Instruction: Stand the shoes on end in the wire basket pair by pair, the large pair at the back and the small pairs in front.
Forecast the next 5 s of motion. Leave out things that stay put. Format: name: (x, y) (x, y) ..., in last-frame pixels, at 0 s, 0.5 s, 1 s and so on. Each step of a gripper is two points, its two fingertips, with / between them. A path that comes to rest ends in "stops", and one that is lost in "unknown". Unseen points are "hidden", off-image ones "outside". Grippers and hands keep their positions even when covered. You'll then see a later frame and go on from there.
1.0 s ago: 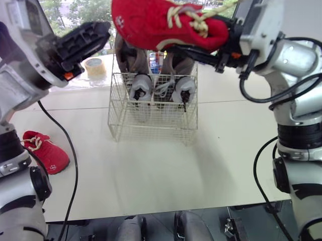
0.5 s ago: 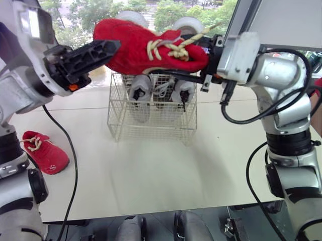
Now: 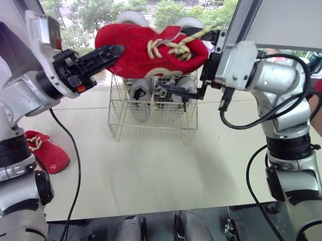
small red shoe: (151, 51) (152, 43) (153, 36) (161, 38) (180, 55) (198, 72) (190, 97) (184, 111) stops
small red shoe: (47, 152) (47, 152) (47, 152) (47, 152) (47, 152) (47, 152) (47, 152) (47, 152) (47, 152) (48, 151) (49, 135)
left gripper: (117, 58)/(125, 48) (119, 57)/(126, 46) (122, 55)/(127, 45) (123, 61)/(129, 53) (121, 79)/(133, 77) (120, 96)/(138, 100) (121, 109)/(140, 115) (117, 111)/(136, 117) (92, 93)/(112, 95) outside (33, 119)/(40, 123)
right gripper: (158, 85)/(174, 31) (175, 52)/(182, 20) (192, 20)/(191, 8) (202, 9)/(198, 8) (203, 30)/(204, 24) (203, 51)/(209, 41) (187, 82)/(191, 70) (180, 103)/(183, 83) (187, 102)/(192, 74) (201, 144)/(183, 110) (197, 152)/(182, 118)

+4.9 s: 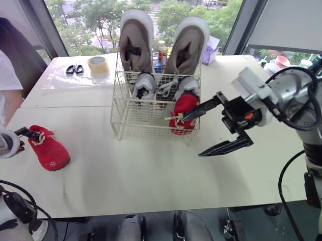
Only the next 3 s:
small red shoe: (49, 149) (52, 78) (103, 40) (144, 89) (141, 101) (139, 111) (139, 111)
left gripper: (33, 133)/(40, 136) (32, 63)/(41, 72) (89, 36)/(104, 66) (133, 82)/(139, 117) (121, 93)/(136, 115) (108, 108)/(129, 119) (94, 132)/(111, 141)
right gripper: (198, 155)/(181, 120) (196, 139)/(185, 107) (194, 122)/(190, 94) (194, 117)/(193, 92) (191, 115)/(191, 91) (193, 117)/(194, 95) (210, 131)/(213, 116)

